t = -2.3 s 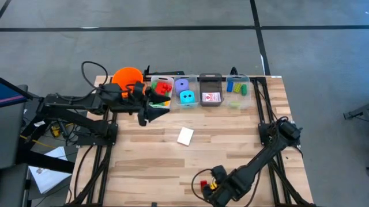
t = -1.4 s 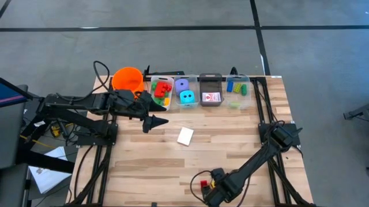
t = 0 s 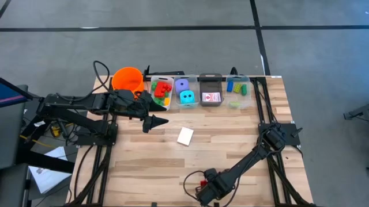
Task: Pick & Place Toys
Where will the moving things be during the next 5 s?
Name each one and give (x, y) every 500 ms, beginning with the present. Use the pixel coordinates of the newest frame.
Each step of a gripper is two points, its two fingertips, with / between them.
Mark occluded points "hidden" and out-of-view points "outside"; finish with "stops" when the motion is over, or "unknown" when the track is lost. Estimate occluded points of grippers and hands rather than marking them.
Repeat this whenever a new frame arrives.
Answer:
orange toy brick: hidden hidden hidden hidden hidden (237, 82) (237, 95) hidden (237, 98) stops
robot's left gripper: (167, 110)/(169, 121) (167, 110)/(169, 121) (167, 110)/(169, 121) (167, 107)/(169, 118) (165, 97)/(170, 107) (165, 97)/(170, 107) (165, 97)/(170, 106) (166, 101)/(170, 110) (167, 107)/(169, 117) (167, 119)/(171, 126) (171, 117)/(173, 123)
robot's right gripper: (212, 193)/(216, 192) (213, 185)/(217, 183) (216, 141)/(220, 141) (225, 95)/(229, 94) (233, 76)/(237, 75) (234, 78)/(239, 77) (231, 80)/(240, 78) (213, 103)/(222, 101) (203, 153)/(212, 152) (196, 188)/(207, 186) (197, 188)/(208, 186)

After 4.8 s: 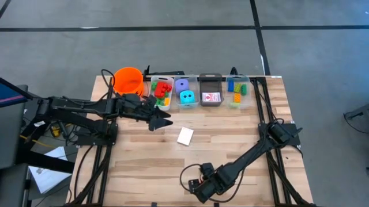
red toy brick: (204, 186) (204, 186) hidden hidden (204, 186) (206, 181) hidden hidden (231, 93) stops
robot's left gripper: (171, 117)/(173, 123) (171, 117)/(173, 123) (171, 116)/(173, 123) (171, 116)/(173, 124) (171, 116)/(173, 124) (171, 116)/(173, 124) (171, 120)/(171, 128) (171, 113)/(172, 121) (170, 106)/(172, 113) (171, 108)/(173, 118) (173, 122)/(174, 134)
robot's right gripper: (197, 188)/(208, 186) (199, 185)/(210, 183) (197, 184)/(208, 182) (197, 187)/(208, 185) (201, 187)/(206, 186) (205, 177)/(210, 176) (220, 132)/(225, 131) (234, 98)/(239, 98) (232, 86)/(241, 86) (207, 99)/(217, 96) (194, 125)/(203, 125)

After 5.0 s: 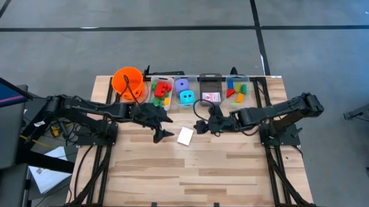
white playing card box: (185, 136) (185, 136) (185, 136) (185, 136) (185, 136) (185, 136) (185, 136) (188, 137) (190, 138) (199, 141) (203, 142)
robot's left gripper: (173, 122)/(174, 134) (178, 125)/(183, 136) (180, 138)/(187, 144) (168, 127)/(173, 131) (155, 108)/(157, 114) (155, 107)/(158, 115) (153, 99)/(157, 105) (153, 99)/(157, 104) (155, 103)/(159, 110) (156, 105)/(160, 113) (156, 101)/(160, 107)
robot's right gripper: (194, 125)/(203, 125) (196, 132)/(204, 129) (204, 148)/(202, 136) (197, 145)/(190, 135) (186, 142)/(179, 134) (174, 137)/(172, 127) (175, 143)/(177, 134) (170, 132)/(170, 132) (176, 137)/(177, 136) (189, 142)/(189, 142) (190, 143)/(190, 143)

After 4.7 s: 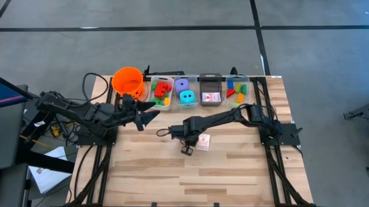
robot's left gripper: (156, 103)/(160, 111) (156, 99)/(160, 106) (156, 99)/(161, 108) (161, 117)/(160, 131) (161, 119)/(159, 133) stops
robot's right gripper: (192, 142)/(192, 142) (195, 146)/(195, 146) (188, 161)/(193, 159) (189, 166)/(202, 167) (196, 158)/(209, 158) (195, 155)/(207, 155) (194, 156)/(206, 155) (191, 155)/(205, 154) (190, 153)/(204, 151) (192, 151)/(206, 150) (194, 147)/(208, 147)

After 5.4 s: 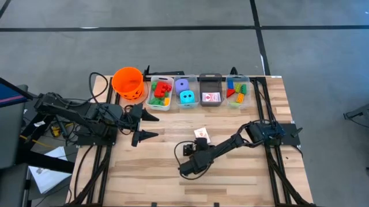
white playing card box: (202, 136) (201, 134) (201, 134) (201, 134) (201, 134) (201, 134) (200, 133) (199, 133) (198, 131) (194, 116) (200, 93)
robot's left gripper: (159, 121)/(159, 134) (159, 121)/(159, 134) (159, 121)/(158, 135) (154, 124)/(155, 137) (153, 126)/(154, 139) (153, 128)/(154, 142) stops
robot's right gripper: (194, 144)/(207, 144) (197, 144)/(204, 144) (195, 151)/(205, 152) (196, 150)/(208, 150) (197, 146)/(210, 145) (197, 142)/(211, 142) (195, 139)/(209, 139) (194, 139)/(207, 139) (195, 143)/(206, 143) (187, 121)/(199, 120) (195, 97)/(206, 96)

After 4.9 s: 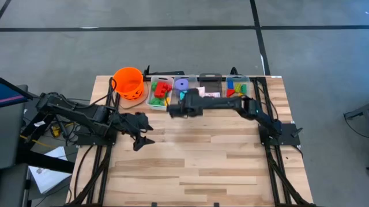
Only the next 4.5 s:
white playing card box: (199, 94) (203, 91) (206, 89) (209, 87) stops
robot's left gripper: (153, 130)/(155, 142) (154, 126)/(155, 139) (155, 120)/(157, 132) (155, 120)/(157, 132) (146, 113)/(145, 125) (135, 98)/(133, 108) (143, 108)/(140, 119) (147, 120)/(141, 128) (146, 117)/(140, 125) (145, 115)/(138, 124)
robot's right gripper: (193, 100)/(204, 99) (201, 90)/(211, 87) (205, 87)/(217, 82) (200, 91)/(211, 85) (196, 119)/(208, 107) (229, 146)/(231, 133) (228, 139)/(224, 127) (220, 143)/(217, 131) (227, 142)/(223, 131) (233, 137)/(229, 127)

